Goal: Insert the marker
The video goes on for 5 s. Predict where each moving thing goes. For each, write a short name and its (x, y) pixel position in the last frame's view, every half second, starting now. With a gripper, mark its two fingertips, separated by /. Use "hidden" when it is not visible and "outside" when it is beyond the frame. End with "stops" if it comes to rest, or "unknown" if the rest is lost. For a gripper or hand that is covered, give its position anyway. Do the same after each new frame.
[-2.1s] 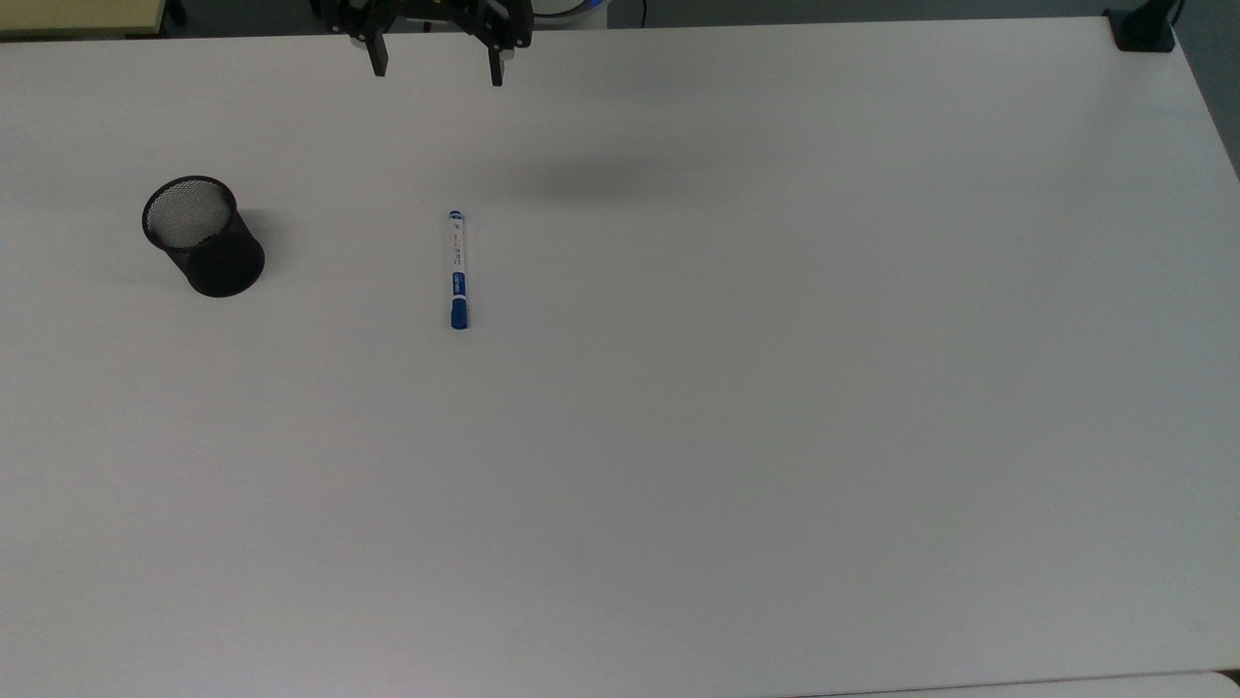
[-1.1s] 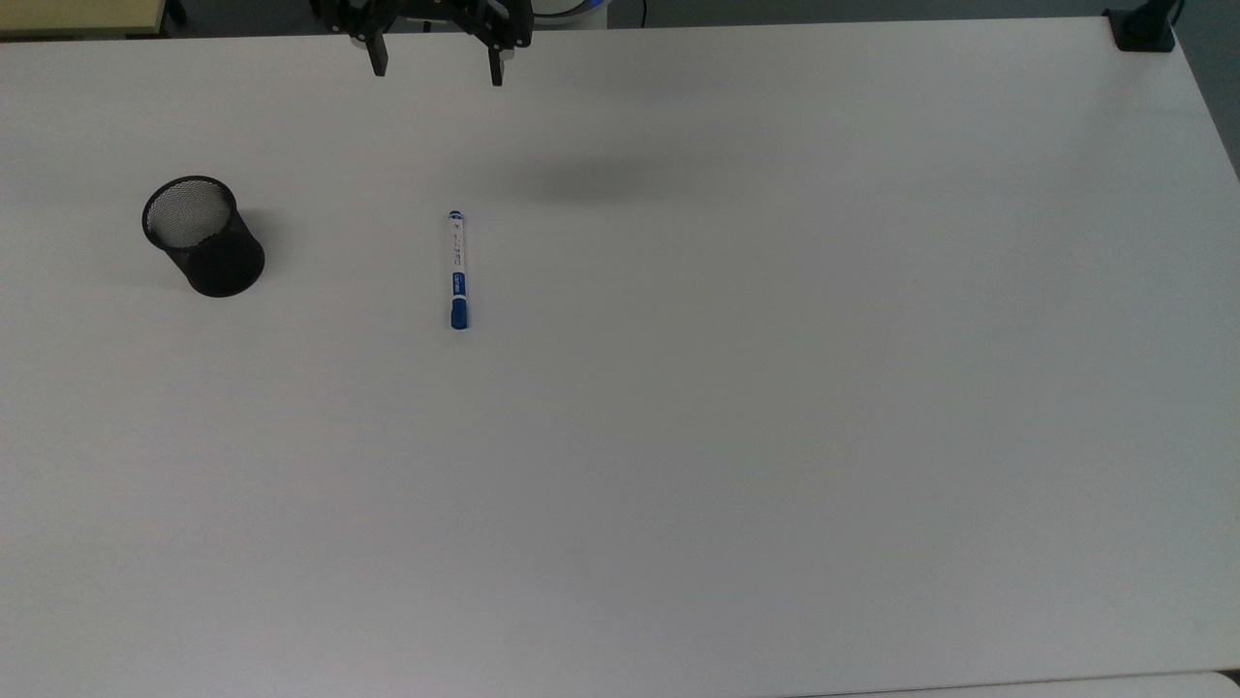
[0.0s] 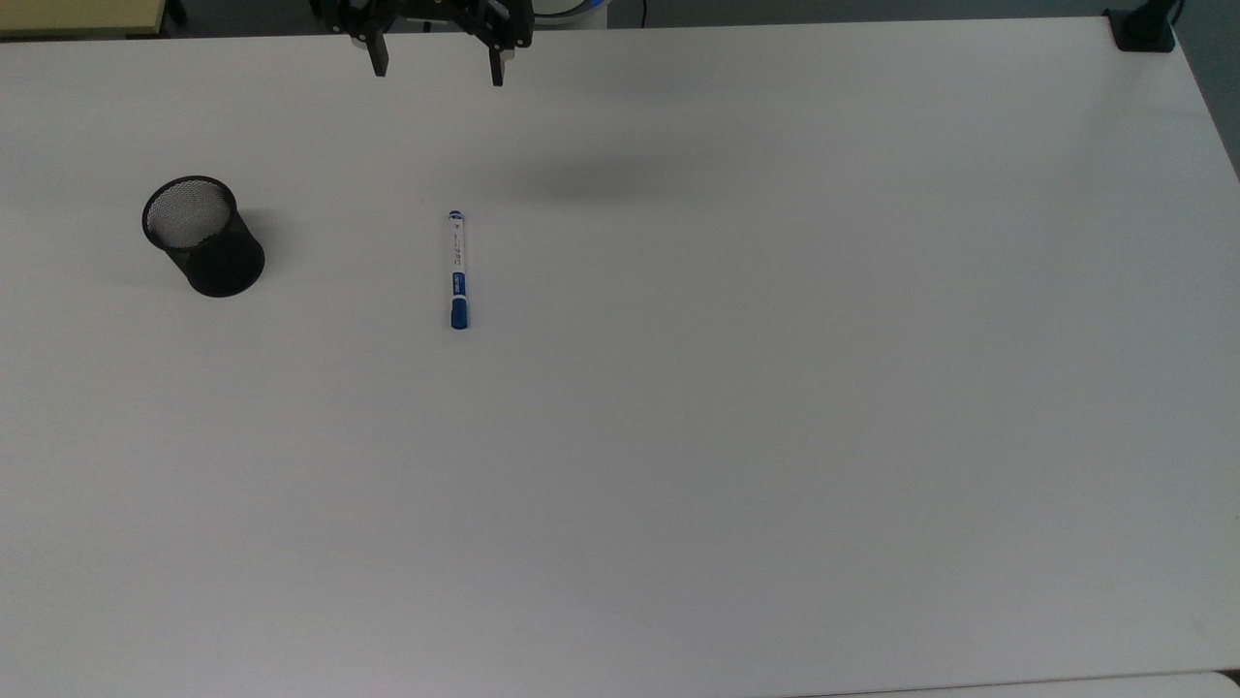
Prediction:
blue and white marker: (459, 269) (459, 269) (459, 269) (459, 269) (459, 269) (459, 269) (459, 269) (459, 269) (469, 269) (452, 249) (417, 218)
gripper: (387, 72)/(493, 81) (388, 72)/(495, 81) (388, 72)/(495, 81) (387, 73)/(494, 80) (366, 92)/(470, 83) (380, 179)/(471, 168) (413, 268)/(497, 272) (436, 310)/(506, 319) (453, 321)/(489, 326) (456, 323)/(474, 325) (383, 274)/(403, 279)

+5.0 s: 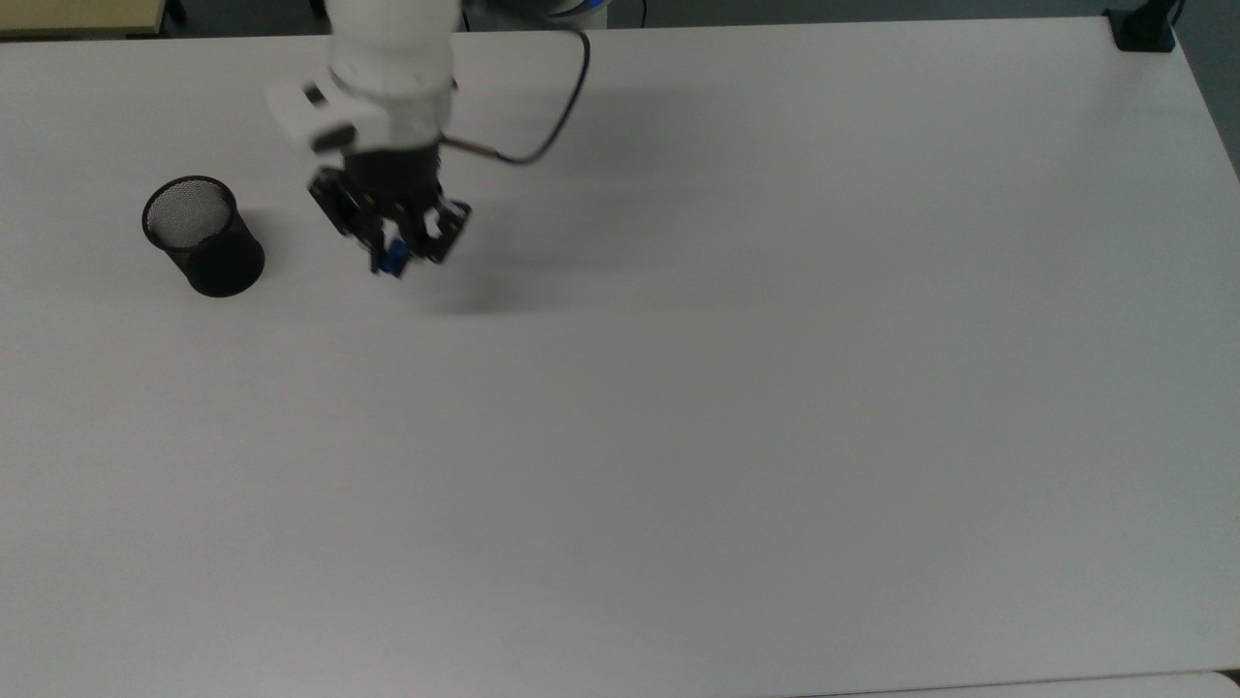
blue and white marker: (417, 217) (282, 118) (148, 116) (163, 180) (165, 204) (182, 222) (196, 237) (209, 248) stops
gripper: (380, 271)/(400, 276) (229, 165)/(250, 173) (72, 145)/(95, 155) (95, 205)/(117, 213) (103, 231)/(125, 239) (128, 248)/(150, 255) (120, 245)/(161, 258) (82, 213)/(171, 246) (58, 159)/(162, 198) (181, 68)/(284, 105) (335, 20)/(440, 46)

